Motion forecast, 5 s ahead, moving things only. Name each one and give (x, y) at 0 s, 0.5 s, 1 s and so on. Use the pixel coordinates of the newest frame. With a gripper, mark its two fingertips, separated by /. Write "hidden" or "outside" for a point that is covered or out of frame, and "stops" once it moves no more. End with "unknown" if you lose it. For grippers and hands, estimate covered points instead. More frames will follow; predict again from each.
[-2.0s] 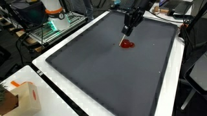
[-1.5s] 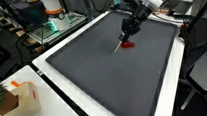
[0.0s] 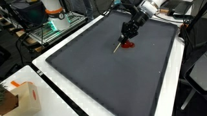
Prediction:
thin wooden stick: (117, 47) (117, 49) (118, 50) (120, 49) (123, 46) (129, 41) (133, 35) (134, 30) (134, 29) (134, 28) (132, 29)
gripper: (121, 42)/(122, 42) (120, 44)/(121, 45) (121, 45)/(122, 45) (123, 44)/(124, 44) (126, 41)/(127, 41) (131, 36)/(132, 35) (135, 29)/(136, 28) (135, 25)/(136, 24) (135, 23)/(136, 22) stops

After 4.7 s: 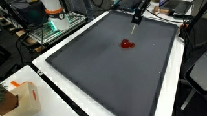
thin wooden stick: (134, 28) (131, 29) (128, 32) (126, 35) (125, 37) (124, 39) (124, 39) (124, 37) (125, 35) (127, 33) (132, 28)
gripper: (135, 23)/(136, 22) (132, 25)/(133, 24) (128, 29)/(129, 28) (127, 32)/(128, 31) (126, 35)/(127, 34) (125, 37)/(126, 36) (124, 37)/(125, 36) (124, 35)/(125, 33) (124, 33)/(125, 31) (127, 31)/(128, 30) (132, 26)/(133, 25)

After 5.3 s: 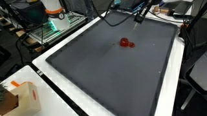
thin wooden stick: (136, 25) (142, 19) (145, 16) (144, 17) (144, 17) (143, 19) (138, 23) (131, 29) (127, 35) (125, 38) (125, 40)
gripper: (137, 22)/(138, 21) (144, 14)/(145, 12) (146, 10)/(147, 9) (146, 10)/(146, 9) (145, 10)/(146, 9) (143, 15)/(144, 13) (137, 19)/(138, 17) (132, 22)/(133, 20) (130, 25)/(130, 23) (129, 27)/(130, 25) (129, 29)/(129, 27)

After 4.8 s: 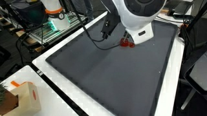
thin wooden stick: (125, 39) (124, 41) (124, 42) (126, 38) (129, 31) (131, 28) (132, 26) (133, 25) (132, 25) (129, 29) (123, 35)
gripper: (129, 29)/(129, 27) (129, 31)/(130, 29) (129, 33)/(130, 31) (131, 32)/(132, 30) (135, 27)/(136, 25) (136, 23)/(137, 21) (136, 22)/(137, 20) (133, 21)/(135, 19) (133, 21)/(135, 19) (131, 24)/(132, 23) (127, 30)/(128, 30)

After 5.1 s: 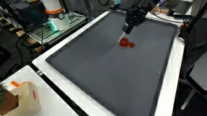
thin wooden stick: (122, 37) (116, 37) (115, 38) (116, 40) (117, 41) (118, 43) (120, 43) (124, 43) (129, 39) (131, 34) (132, 31)
gripper: (125, 31)/(126, 31) (119, 31)/(120, 32) (118, 33)/(120, 34) (120, 34)/(121, 35) (120, 37)/(122, 38) (121, 38)/(122, 39) (122, 39)/(124, 39) (126, 38)/(128, 39) (132, 35)/(133, 35) (134, 30)/(135, 29) (134, 26)/(135, 25)

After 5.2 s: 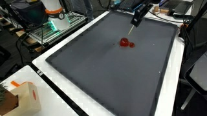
thin wooden stick: (131, 29) (132, 29) (132, 29) (131, 31) (129, 33) (126, 37) (123, 40) (123, 43) (123, 45) stops
gripper: (134, 25)/(135, 24) (134, 24)/(135, 23) (134, 24)/(135, 23) (133, 26)/(134, 25) (130, 31)/(132, 29) (127, 34)/(128, 33) (124, 36)/(125, 35) (123, 38)/(125, 37) (124, 42)/(126, 40) (124, 43)/(125, 42) (122, 41)/(124, 40)

